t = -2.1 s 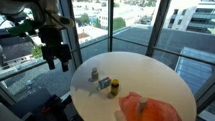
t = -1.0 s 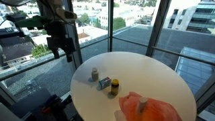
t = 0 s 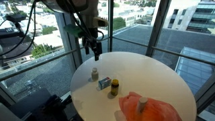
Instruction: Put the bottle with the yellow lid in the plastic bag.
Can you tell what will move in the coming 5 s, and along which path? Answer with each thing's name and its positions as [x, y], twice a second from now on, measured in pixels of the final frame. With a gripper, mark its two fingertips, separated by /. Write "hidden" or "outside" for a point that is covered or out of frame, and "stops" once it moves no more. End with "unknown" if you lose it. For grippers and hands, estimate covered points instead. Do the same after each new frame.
brown bottle with yellow lid: [115, 87] [115, 87] [115, 87] [115, 87] [115, 87] [117, 83] [121, 76] [129, 72] [141, 77] [149, 85] [150, 94]
gripper: [96, 60]/[88, 55] [106, 70]/[98, 62] [112, 77]/[106, 69] [116, 83]/[111, 74] [116, 86]/[113, 78] [116, 84]/[114, 80] [120, 72]/[118, 68] [129, 70]/[127, 65] [143, 74]/[140, 68] [152, 86]/[148, 78] [156, 100]/[152, 91]

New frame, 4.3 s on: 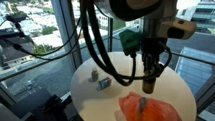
brown bottle with yellow lid: [149, 82] [150, 91] [151, 99] [153, 107] [152, 109] [151, 111] [150, 112] stops
gripper: [149, 81]/[146, 74] [155, 95]/[152, 87] [155, 105]/[152, 96] [154, 107]/[152, 98] [154, 111]/[152, 102] [151, 113]/[150, 104] [151, 114]/[150, 105] [153, 107]/[149, 91] [145, 91]/[138, 76] [126, 75]/[119, 65] [108, 62]/[99, 56]

